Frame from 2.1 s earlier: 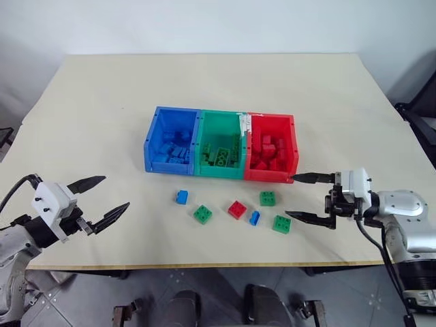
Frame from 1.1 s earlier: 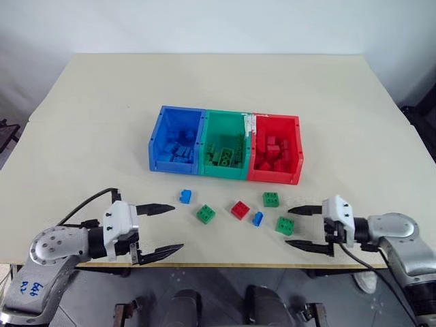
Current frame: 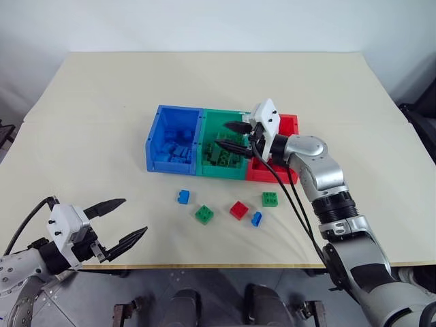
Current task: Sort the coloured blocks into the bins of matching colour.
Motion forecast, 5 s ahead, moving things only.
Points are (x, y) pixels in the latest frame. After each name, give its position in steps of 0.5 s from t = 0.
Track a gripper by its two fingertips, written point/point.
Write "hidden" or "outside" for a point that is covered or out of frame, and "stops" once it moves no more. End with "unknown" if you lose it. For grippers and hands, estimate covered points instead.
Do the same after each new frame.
green square block: (232, 150) (232, 153) (228, 153) (229, 153) (224, 153) (224, 155) (227, 155) (228, 155) (229, 155) (229, 155) hidden
green square block: (270, 199) (268, 198) (266, 198) (266, 198) (243, 158) (215, 140) (214, 142) (216, 141) (216, 140) (215, 140) hidden
small blue block: (256, 219) (255, 219) (253, 217) (253, 217) (250, 217) (251, 218) (252, 217) (253, 217) (254, 215) (243, 205) (185, 162)
left gripper: (126, 200)/(148, 227) (156, 189)/(173, 220) (167, 193)/(181, 225) (156, 197)/(172, 228) (140, 196)/(160, 224) (119, 199)/(143, 223) (153, 190)/(170, 219) (185, 186)/(194, 219) (178, 198)/(187, 233) (165, 198)/(177, 231) (129, 203)/(151, 230)
right gripper: (223, 125)/(215, 141) (282, 161)/(273, 191) (288, 186)/(282, 212) (261, 190)/(258, 211) (244, 152)/(238, 167) (220, 122)/(206, 145) (259, 158)/(250, 187) (286, 198)/(281, 229) (251, 206)/(245, 233) (237, 196)/(233, 212) (179, 150)/(169, 170)

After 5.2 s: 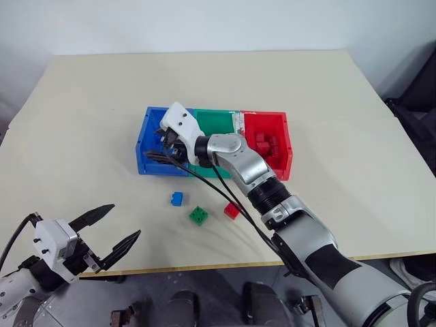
green square block: hidden (226, 155) (226, 155) (226, 155) (228, 155) (227, 155) (225, 155) (228, 155) (232, 155) (236, 155) (239, 155)
green square block: hidden (213, 141) (212, 141) (213, 141) (214, 140) (213, 141) (212, 141) (215, 141) (219, 140) (222, 140) (223, 140)
red square block: (232, 210) (233, 210) (234, 210) (235, 209) (245, 187) (263, 152) (269, 139) (272, 140) (276, 140) (279, 140) (281, 140)
green square block: (198, 216) (199, 216) (199, 216) (200, 215) (201, 215) (200, 216) (199, 216) (201, 215) (204, 214) (221, 178) (228, 148)
small blue block: (176, 199) (177, 198) (178, 198) (179, 198) (179, 198) (179, 199) (178, 199) (180, 198) hidden (187, 196) (187, 196)
left gripper: (115, 204)/(141, 230) (146, 194)/(164, 223) (167, 191)/(178, 222) (171, 194)/(181, 225) (168, 191)/(180, 222) (143, 189)/(160, 217) (120, 196)/(140, 222) (165, 199)/(172, 232) (210, 203)/(207, 229) (225, 169)/(228, 189) (223, 124)/(238, 145)
right gripper: (155, 131)/(144, 153) (230, 162)/(224, 193) (254, 185)/(250, 215) (236, 194)/(229, 218) (236, 178)/(229, 192) (252, 137)/(237, 159) (267, 160)/(260, 191) (273, 190)/(274, 225) (278, 196)/(277, 231) (287, 192)/(279, 225) (296, 167)/(278, 197)

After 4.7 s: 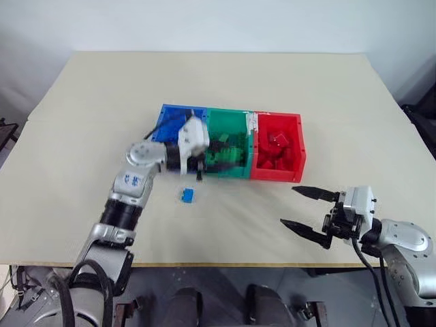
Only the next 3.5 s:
green square block: (232, 154) (225, 144) (220, 143) (222, 143) (220, 143) (223, 143) (221, 143) (217, 143)
small blue block: (187, 196) (187, 196) (184, 196) (186, 196) (184, 196) (179, 185) (172, 129) (164, 144)
left gripper: (230, 144)/(240, 164) (219, 111)/(237, 133) (135, 159)/(155, 183) (114, 183)/(135, 207) (168, 184)/(183, 202) (177, 178)/(189, 189) (167, 125)/(184, 132) (138, 147)/(162, 167)
right gripper: (292, 187)/(280, 219) (298, 153)/(277, 182) (269, 168)/(261, 203) (261, 176)/(259, 212) (279, 188)/(274, 222) (283, 189)/(276, 222) (301, 162)/(281, 188) (292, 157)/(275, 185)

